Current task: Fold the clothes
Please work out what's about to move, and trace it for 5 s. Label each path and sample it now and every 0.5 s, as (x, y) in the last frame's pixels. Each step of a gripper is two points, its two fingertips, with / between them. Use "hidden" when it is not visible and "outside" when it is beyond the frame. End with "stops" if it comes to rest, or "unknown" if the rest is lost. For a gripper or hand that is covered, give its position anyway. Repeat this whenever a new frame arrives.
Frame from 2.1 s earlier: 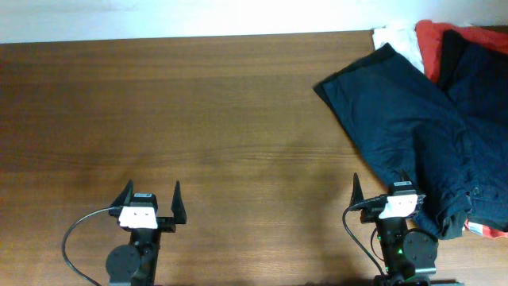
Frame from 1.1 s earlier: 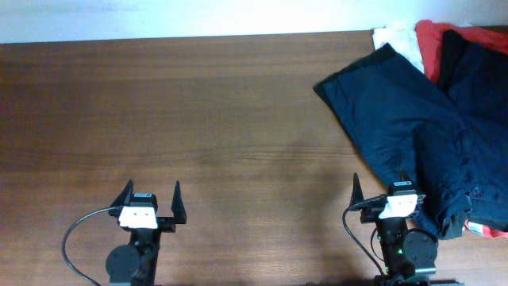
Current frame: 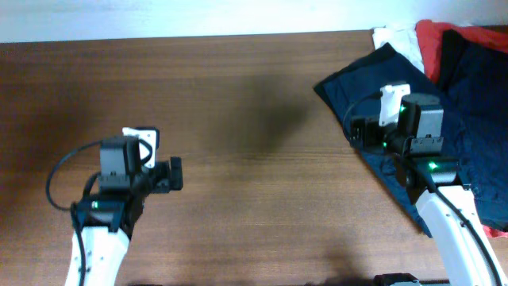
navy blue shorts: (430, 133) (430, 133) (430, 133) (420, 131) (407, 129) (373, 135) (328, 143) (260, 116) (248, 112) (215, 124) (178, 136)
robot's left gripper: (136, 165)/(178, 165) (147, 156)/(187, 157) (147, 156)/(187, 157) (147, 156)/(187, 157) (147, 156)/(187, 157) (147, 156)/(187, 156) (223, 129)/(247, 124) (163, 116)/(189, 93) (158, 160)/(182, 145) (64, 128)/(82, 110) (148, 166)/(184, 149)
robot's right gripper: (353, 120)/(394, 115) (342, 122)/(377, 126) (346, 131)/(361, 130) (362, 113)/(362, 113) (342, 112)/(342, 112) (257, 125)/(291, 112) (337, 130)/(374, 131) (337, 131)/(374, 132) (337, 134)/(375, 135) (335, 135)/(372, 135) (295, 133)/(322, 134)

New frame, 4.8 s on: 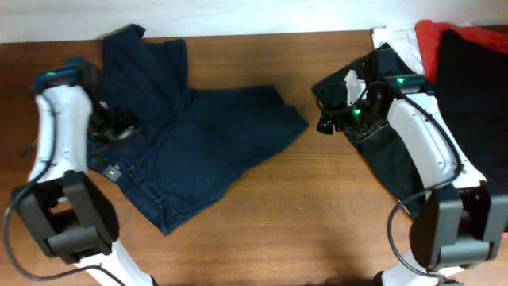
navy blue shorts: (179, 137) (177, 135) (221, 143) (242, 147) (246, 141) (278, 133) (240, 132) (207, 137) (213, 135) stops
robot's left gripper: (110, 162)/(143, 138) (156, 165)/(192, 150) (157, 161)/(193, 146) (158, 159)/(192, 141) (158, 159)/(192, 141) (186, 159)/(213, 141) (137, 135)/(140, 132) (110, 189)/(145, 169) (110, 181)/(145, 160) (91, 197)/(132, 177) (127, 212)/(151, 185)
robot's right gripper: (317, 128)/(347, 130) (293, 129)/(294, 129) (357, 175)/(367, 176) (262, 77)/(285, 69) (278, 87)/(278, 87) (313, 76)/(346, 78) (345, 96)/(380, 101) (273, 96)/(291, 100) (334, 88)/(359, 96) (352, 141)/(384, 155) (305, 202)/(329, 223)

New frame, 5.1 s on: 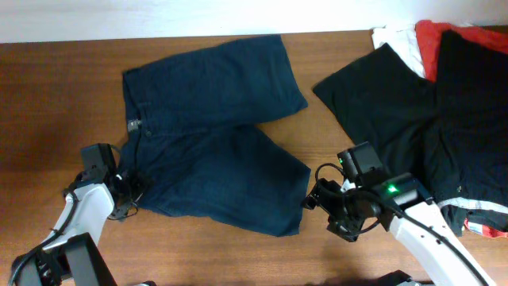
navy blue shorts: (213, 135) (213, 135) (213, 134) (247, 139) (246, 136) (239, 131) (234, 131) (239, 131) (233, 134) (222, 141) (209, 143)
robot's left gripper: (128, 207)/(147, 185) (135, 205)/(135, 205) (139, 218)/(139, 218) (161, 201)/(161, 201) (158, 130)/(158, 130) (150, 138)/(150, 138) (127, 154)/(143, 129) (139, 174)/(166, 149) (157, 180)/(184, 161) (170, 173)/(170, 173) (125, 141)/(125, 141)
robot's right gripper: (302, 205)/(327, 227) (284, 220)/(309, 240) (298, 225)/(298, 225) (373, 176)/(373, 176) (325, 85)/(326, 85) (298, 72)/(299, 72) (291, 100)/(306, 98) (319, 128)/(337, 123) (322, 106)/(346, 100) (321, 109)/(345, 102) (219, 177)/(226, 172)

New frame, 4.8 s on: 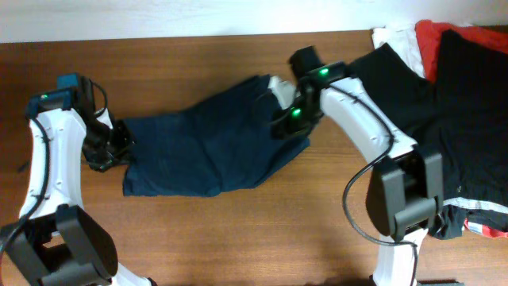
navy blue shorts: (216, 144) (202, 141) (198, 137) (229, 129) (232, 132) (234, 134) (237, 137) (241, 145) (214, 145) (168, 140) (122, 134)
robot's left gripper: (135, 160)/(135, 160) (124, 142)/(124, 142) (138, 120)/(138, 120) (222, 94)/(222, 94) (259, 103)/(271, 100) (203, 63)/(222, 59) (185, 158)/(204, 155) (188, 102)/(222, 107) (199, 139)/(199, 139) (69, 126)/(69, 126) (157, 99)/(184, 97)
robot's right gripper: (273, 135)/(281, 132) (190, 191)/(195, 187) (271, 135)/(278, 133) (278, 141)/(283, 139) (276, 142)/(284, 140) (283, 92)/(294, 90) (289, 156)/(299, 152) (322, 108)/(336, 105) (340, 107)/(354, 105) (358, 101)/(372, 101) (358, 103)/(373, 103)

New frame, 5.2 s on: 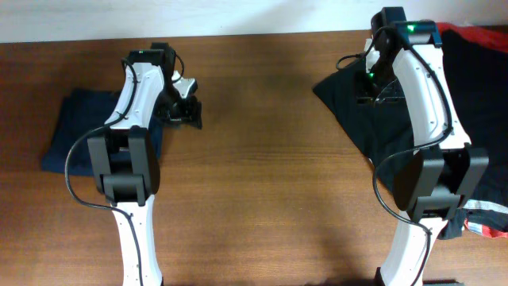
navy blue shorts: (103, 132) (54, 136) (37, 139) stops
robot's left gripper: (182, 126)/(202, 125) (99, 134)/(119, 131) (128, 122)/(159, 122) (172, 152)/(205, 152) (141, 162)/(188, 168) (108, 185)/(161, 185) (108, 186)/(161, 185) (108, 186)/(161, 185) (108, 186)/(161, 185) (108, 186)/(161, 186) (125, 180)/(169, 177)
robot's right gripper: (358, 103)/(373, 103) (358, 104)/(373, 104) (344, 107)/(376, 109) (335, 124)/(372, 130) (355, 169)/(397, 167) (358, 178)/(401, 176) (369, 182)/(418, 175) (356, 171)/(400, 165) (349, 177)/(391, 169) stops

